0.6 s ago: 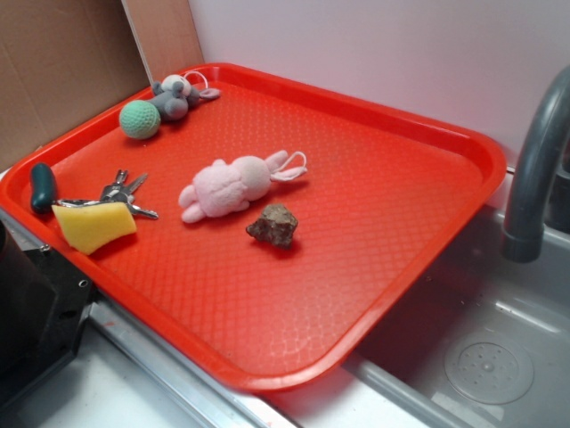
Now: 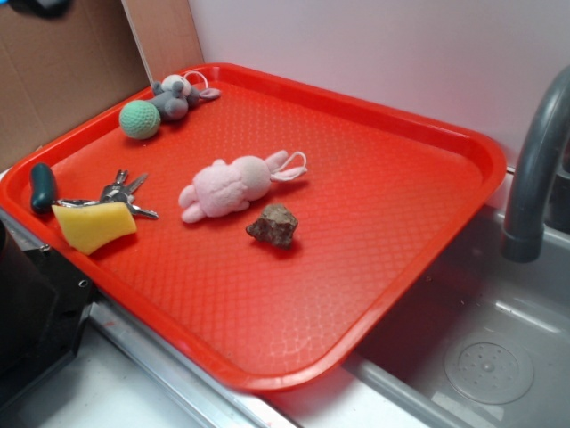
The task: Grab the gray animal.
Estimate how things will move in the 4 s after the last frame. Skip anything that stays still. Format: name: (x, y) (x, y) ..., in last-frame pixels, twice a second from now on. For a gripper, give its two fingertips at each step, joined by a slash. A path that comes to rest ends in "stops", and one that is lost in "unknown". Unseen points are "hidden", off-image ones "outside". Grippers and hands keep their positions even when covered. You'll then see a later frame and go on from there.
gray plush animal: (176, 98) (176, 98) (176, 98) (176, 98) (176, 98) (163, 98) (141, 99) (137, 61) (134, 37)
green dimpled ball: (140, 119) (140, 119) (140, 119) (140, 119) (140, 119) (132, 128) (118, 141) (96, 139) (83, 137)
robot's right gripper: (15, 21)/(61, 29) (67, 71)/(124, 70) (93, 94)/(150, 98) (97, 94)/(154, 97) (141, 102)/(190, 104) (164, 100)/(207, 102) (145, 108)/(178, 107) (133, 76)/(163, 78) (139, 35)/(165, 35)

